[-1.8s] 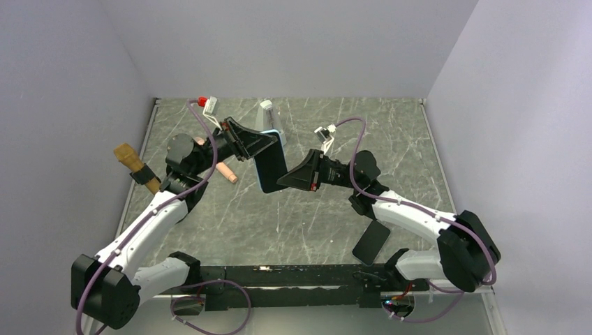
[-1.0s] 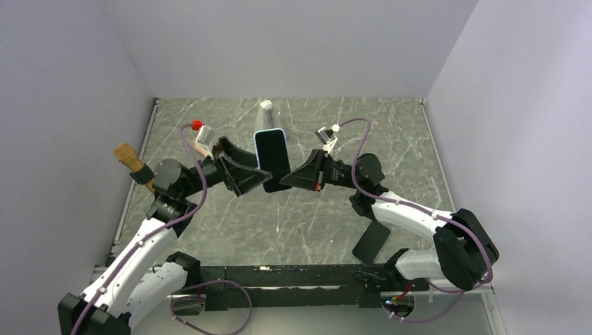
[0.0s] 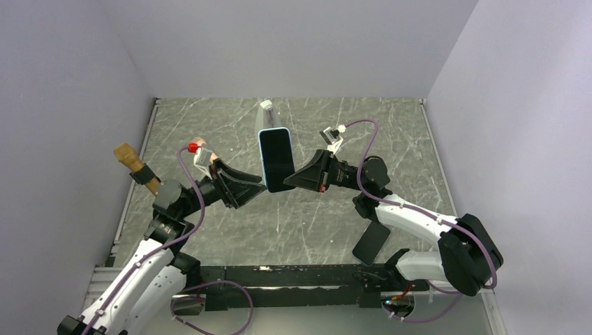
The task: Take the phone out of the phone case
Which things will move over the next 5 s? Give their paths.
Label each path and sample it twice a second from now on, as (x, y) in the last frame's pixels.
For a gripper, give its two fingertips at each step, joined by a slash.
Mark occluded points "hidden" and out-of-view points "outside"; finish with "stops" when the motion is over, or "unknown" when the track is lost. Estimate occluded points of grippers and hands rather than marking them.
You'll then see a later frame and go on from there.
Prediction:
light blue phone case: (277, 159) (277, 159) (277, 158) (272, 154) (243, 147) (225, 149) (225, 150) (226, 152) (226, 155) (228, 158) (248, 162)
black smartphone: (277, 160) (277, 159) (277, 158) (278, 158) (282, 165) (300, 177) (288, 220) (280, 233) (280, 236) stops
robot's left gripper: (260, 177)/(265, 185) (263, 176)/(268, 183) (267, 173)/(270, 177) (270, 172)/(270, 172) (232, 164)/(233, 163) (218, 165)/(219, 165) (219, 167)/(220, 167) (219, 169)/(220, 169) (218, 171)/(219, 171) (220, 174)/(221, 174) (243, 179)/(244, 179)
robot's right gripper: (284, 180)/(284, 180) (284, 179)/(284, 179) (283, 179)/(283, 179) (283, 177)/(282, 176) (287, 182)/(288, 182) (310, 201)/(311, 201) (290, 237)/(291, 238) (280, 248)/(280, 249) (277, 250)/(280, 252) (283, 238)/(296, 251) (281, 229)/(294, 228)

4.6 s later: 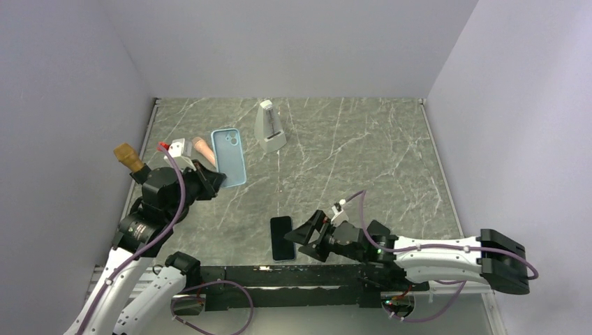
light blue phone case: (228, 158) (253, 164) (269, 172) (271, 177) (274, 182) (278, 187) stops
robot's left gripper: (222, 175)/(223, 175) (249, 182)/(250, 182) (261, 189)/(262, 189) (260, 192)/(264, 192) (231, 193)/(252, 190) (228, 194)/(249, 192) (229, 194)/(250, 193) (234, 191)/(255, 190) (234, 190)/(254, 189) (238, 188)/(258, 188) (239, 188)/(259, 188)
robot's right gripper: (286, 235)/(299, 248) (287, 216)/(295, 215) (286, 195)/(291, 193) (280, 194)/(280, 194) (287, 198)/(287, 198) (288, 201)/(288, 202) (284, 196)/(299, 199) (343, 191)/(363, 208) (380, 211)/(395, 234) (365, 221)/(384, 241) (354, 226)/(378, 240)

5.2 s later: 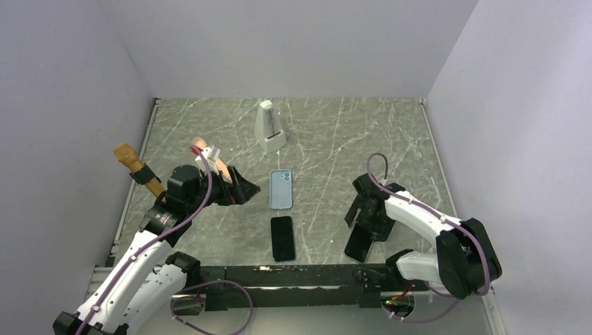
black smartphone in dark case: (361, 240) (350, 231) (339, 221) (326, 214) (308, 210) (295, 210) (288, 204) (282, 198) (283, 189) (282, 183) (289, 183)
robot's left gripper: (239, 188)/(259, 188) (237, 188)/(257, 189) (241, 189)/(260, 189) (259, 193)/(274, 188) (278, 184)/(293, 182) (286, 191)/(297, 191) (292, 195)/(294, 195) (280, 183)/(282, 183) (276, 169)/(277, 169) (274, 168)/(274, 168) (238, 169)/(259, 171)
robot's right gripper: (351, 227)/(374, 240) (344, 230)/(363, 238) (337, 219)/(355, 226) (319, 201)/(336, 203) (299, 200)/(315, 197) (286, 203)/(302, 198) (280, 205)/(298, 199) (284, 205)/(306, 199) (292, 196)/(298, 197) (284, 198)/(284, 198) (295, 194)/(296, 193)

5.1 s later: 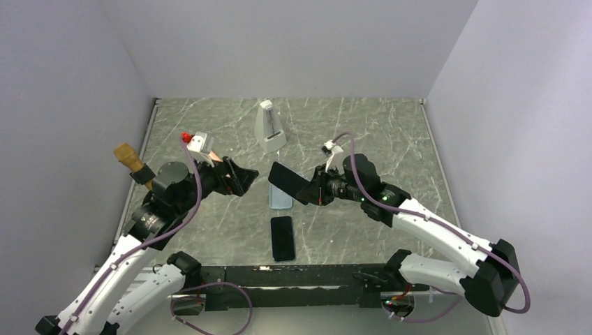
black smartphone in dark case: (291, 183) (281, 222) (276, 230) (280, 224) (274, 195) (277, 178) (277, 183) (275, 191) (273, 192) (271, 188) (272, 188)
robot's left gripper: (235, 165)/(258, 171) (281, 189)/(285, 207) (287, 217)/(286, 226) (286, 219)/(286, 220) (263, 172)/(264, 172) (274, 163)/(274, 163) (277, 164)/(278, 164) (284, 177)/(286, 180) (285, 181)/(285, 182) (280, 173)/(281, 174) (284, 175)/(284, 176)
robot's right gripper: (298, 195)/(299, 194) (291, 231)/(292, 230) (290, 235)/(290, 234) (288, 234)/(291, 223) (278, 214)/(287, 203) (273, 205)/(276, 197) (273, 200)/(273, 199) (274, 211)/(274, 210) (275, 214)/(275, 209) (277, 219)/(277, 215) (278, 221)/(278, 219)

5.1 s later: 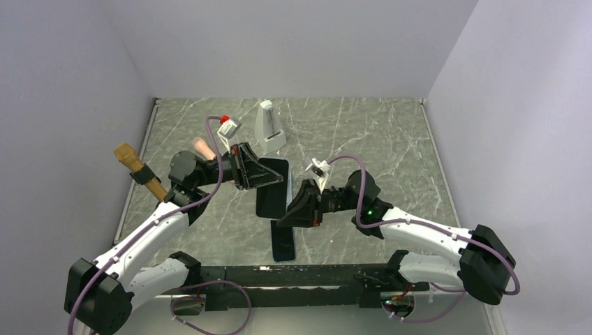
black smartphone in dark case: (272, 188) (267, 186) (264, 186) (264, 182) (264, 179) (264, 168) (273, 156) (283, 154) (284, 155) (283, 155) (277, 151)
robot's left gripper: (284, 176)/(284, 177) (279, 175)/(278, 176) (278, 174)/(277, 175) (277, 173)/(276, 174) (279, 168)/(278, 169) (267, 153)/(266, 154) (282, 137)/(281, 137) (287, 135)/(286, 135) (289, 136)/(288, 136) (289, 135)/(287, 135) (280, 134)/(279, 134)
robot's right gripper: (277, 222)/(276, 219) (271, 222)/(269, 219) (271, 221)/(269, 218) (269, 220)/(267, 217) (269, 209)/(268, 206) (279, 196)/(281, 183) (278, 203)/(279, 186) (280, 195)/(282, 181) (279, 192)/(281, 178) (276, 187)/(277, 182) (272, 186)/(273, 182)

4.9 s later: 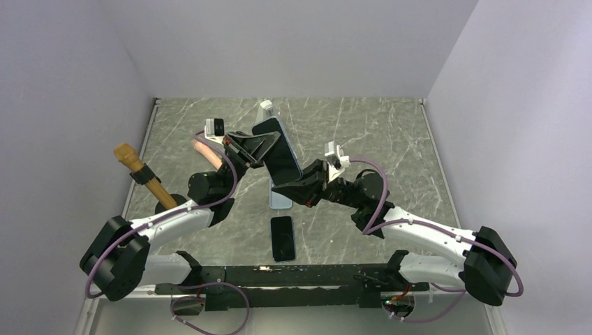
black smartphone in dark case: (278, 151) (276, 152) (274, 157) (272, 167) (273, 167) (272, 169) (269, 168) (268, 170) stops
robot's left gripper: (282, 133)/(280, 133) (280, 134)/(278, 134) (285, 139)/(283, 140) (280, 147)/(279, 147) (283, 150)/(282, 151) (282, 152)/(281, 153) (280, 152)/(280, 153) (277, 153)/(277, 153) stops
robot's right gripper: (273, 184)/(274, 181) (273, 184)/(273, 180) (278, 191)/(279, 175) (298, 203)/(299, 198) (296, 200)/(295, 197) (292, 197)/(292, 196) (289, 196)/(289, 194) (283, 206)/(283, 203) stops

